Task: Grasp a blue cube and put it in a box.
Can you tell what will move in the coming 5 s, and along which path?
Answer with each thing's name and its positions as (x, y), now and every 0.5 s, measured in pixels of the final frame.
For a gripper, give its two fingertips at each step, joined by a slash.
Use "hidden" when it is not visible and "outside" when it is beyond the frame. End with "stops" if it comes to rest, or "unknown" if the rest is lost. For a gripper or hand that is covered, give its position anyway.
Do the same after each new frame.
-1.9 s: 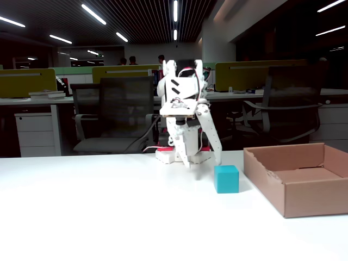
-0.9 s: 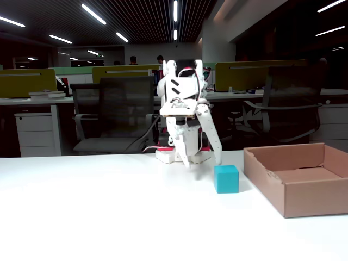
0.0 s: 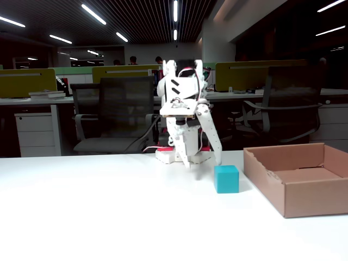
blue cube: (226, 179) (226, 179) (226, 179) (226, 179) (226, 179) (226, 179) (226, 179) (226, 172) (228, 159) (246, 130) (283, 99)
white robot gripper: (189, 167)/(219, 164) (191, 144)/(224, 141) (192, 143)/(226, 139) (195, 156)/(231, 152) (200, 169)/(236, 166) (206, 175)/(238, 172) (211, 180)/(240, 178) (213, 174)/(242, 172) (213, 159)/(244, 157) (230, 130)/(262, 128) (268, 100)/(297, 93)

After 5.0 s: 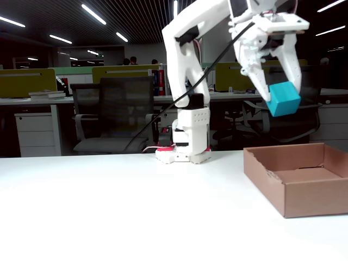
blue cube: (283, 99) (300, 134) (300, 169) (301, 172) stops
white robot gripper: (268, 100)/(297, 93) (288, 134)/(315, 129) (288, 167)/(316, 164) (289, 176)/(319, 173) (290, 172)/(327, 169) (289, 158)/(333, 153) (267, 132)/(306, 124) (250, 122)/(285, 110) (242, 132)/(276, 119) (237, 147)/(269, 134) (235, 157)/(266, 143)

